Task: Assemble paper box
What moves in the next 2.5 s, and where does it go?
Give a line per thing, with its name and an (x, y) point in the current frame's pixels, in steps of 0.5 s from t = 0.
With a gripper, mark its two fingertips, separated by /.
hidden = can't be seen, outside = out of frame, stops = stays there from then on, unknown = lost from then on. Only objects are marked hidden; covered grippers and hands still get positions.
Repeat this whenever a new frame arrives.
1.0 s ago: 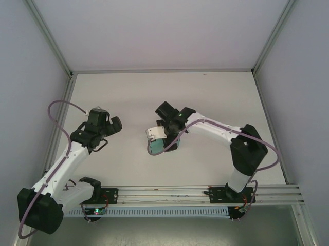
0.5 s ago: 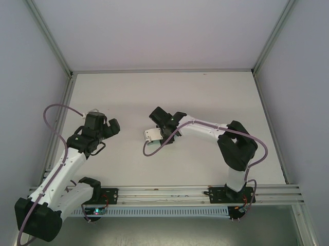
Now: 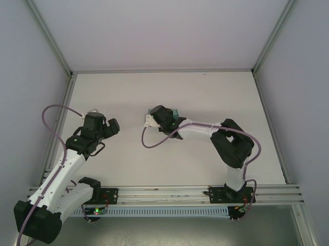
robot's left gripper: (96, 130)/(113, 123) (96, 131)/(114, 124) (90, 125)/(108, 119) (91, 120)/(109, 117) (94, 117)/(111, 114) (94, 117)/(111, 114)
robot's right gripper: (162, 119)/(163, 112) (165, 133)/(166, 116) (183, 120)/(196, 106) (209, 118)/(227, 115) (214, 112)/(232, 111) (214, 112)/(232, 111)

